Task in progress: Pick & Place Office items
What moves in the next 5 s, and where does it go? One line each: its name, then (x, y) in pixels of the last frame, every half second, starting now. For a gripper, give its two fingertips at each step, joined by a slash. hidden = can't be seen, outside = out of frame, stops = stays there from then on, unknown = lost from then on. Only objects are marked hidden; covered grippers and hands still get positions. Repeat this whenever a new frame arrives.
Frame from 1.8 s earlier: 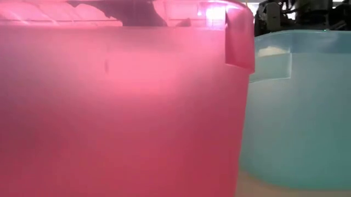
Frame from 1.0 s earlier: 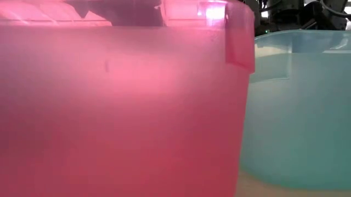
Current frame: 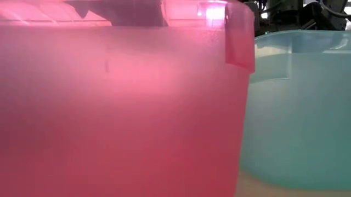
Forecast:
left gripper: (148, 52)/(140, 52) (134, 49)/(126, 49) (85, 55)/(77, 55) (58, 74)/(49, 74) (58, 88)/(49, 88) stops
right gripper: (244, 55)/(252, 55) (244, 55)/(252, 55) (252, 52)/(261, 52) (269, 47)/(277, 47) (271, 44)/(279, 44) (295, 52)/(303, 52) (333, 63)/(343, 63) (328, 63)/(341, 63) (314, 60)/(330, 60) (263, 47)/(277, 47) (230, 49)/(247, 49)

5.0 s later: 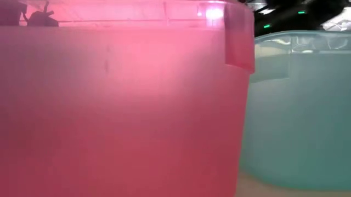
left gripper: (58, 89)/(49, 89) (58, 89)/(49, 89) (58, 88)/(49, 88) (60, 87)/(52, 87) (67, 86)/(59, 86) (74, 85)/(66, 85) (97, 80)/(88, 80) (138, 77)/(129, 77) (160, 74)/(152, 74) (165, 71)/(156, 71) (165, 71)/(156, 71)
right gripper: (230, 49)/(247, 49) (214, 93)/(230, 93) (209, 112)/(223, 112) (206, 117)/(219, 117) (208, 103)/(219, 103) (210, 88)/(219, 88) (208, 80)/(216, 80) (206, 79)/(214, 79) (204, 78)/(213, 78) (203, 75)/(211, 75) (203, 74)/(211, 74)

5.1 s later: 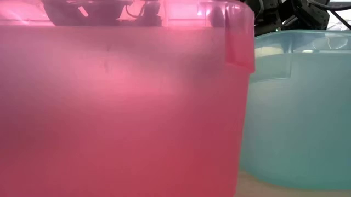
left gripper: (165, 71)/(156, 71) (165, 74)/(156, 74) (162, 79)/(154, 79) (154, 55)/(145, 55) (112, 52)/(104, 52) (69, 77)/(60, 77) (58, 99)/(49, 99) (58, 107)/(49, 107) (66, 91)/(53, 91) (78, 82)/(61, 82) (93, 82)/(76, 82)
right gripper: (203, 74)/(211, 74) (200, 77)/(214, 77) (217, 60)/(233, 60) (247, 57)/(263, 57) (258, 63)/(274, 63) (258, 63)/(274, 63) (258, 63)/(274, 63) (258, 63)/(274, 63) (258, 63)/(274, 63) (258, 62)/(275, 62) (259, 59)/(276, 59)

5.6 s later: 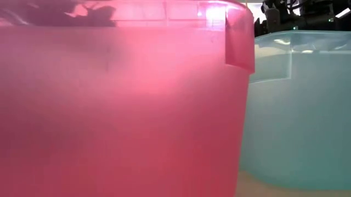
left gripper: (112, 82)/(93, 82) (148, 109)/(127, 111) (161, 126)/(140, 128) (159, 131)/(144, 131) (158, 117)/(149, 117) (154, 81)/(146, 81) (151, 61)/(143, 61) (154, 57)/(145, 57) (154, 57)/(145, 57) (154, 57)/(143, 57) (140, 66)/(123, 66)
right gripper: (261, 55)/(277, 55) (261, 55)/(277, 55) (261, 55)/(277, 55) (261, 55)/(277, 55) (261, 55)/(277, 55) (261, 57)/(277, 57) (252, 57)/(268, 57) (233, 57)/(250, 57) (233, 57)/(244, 57) (233, 57)/(241, 57) (236, 49)/(244, 49)

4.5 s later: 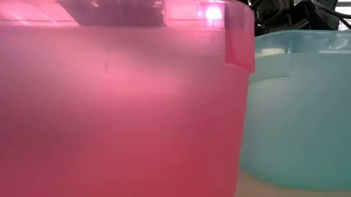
left gripper: (154, 57)/(143, 57) (140, 66)/(123, 66) (106, 77)/(89, 77) (88, 84)/(72, 84) (86, 88)/(69, 88) (89, 88)/(72, 88) (100, 89)/(84, 89) (136, 95)/(119, 95) (171, 109)/(152, 111) (177, 117)/(159, 119) (175, 123)/(159, 123)
right gripper: (233, 57)/(241, 57) (236, 49)/(244, 49) (248, 39)/(257, 39) (281, 46)/(289, 46) (317, 61)/(326, 61) (321, 64)/(333, 64) (308, 69)/(324, 69) (282, 71)/(298, 71) (279, 71)/(296, 71) stops

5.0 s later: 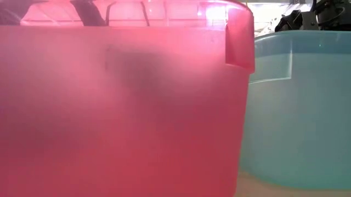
left gripper: (175, 123)/(159, 123) (173, 123)/(162, 123) (173, 123)/(165, 123) (174, 120)/(166, 120) (174, 105)/(166, 105) (163, 73)/(155, 73) (147, 55)/(139, 55) (145, 55)/(137, 55) (143, 55)/(135, 55) (141, 55)/(132, 55) (148, 55)/(140, 55)
right gripper: (280, 74)/(296, 74) (280, 74)/(296, 74) (280, 74)/(296, 74) (280, 74)/(296, 74) (273, 77)/(290, 77) (247, 91)/(263, 91) (217, 109)/(233, 109) (207, 116)/(223, 116) (212, 96)/(225, 96) (217, 76)/(227, 76) (223, 65)/(231, 65)

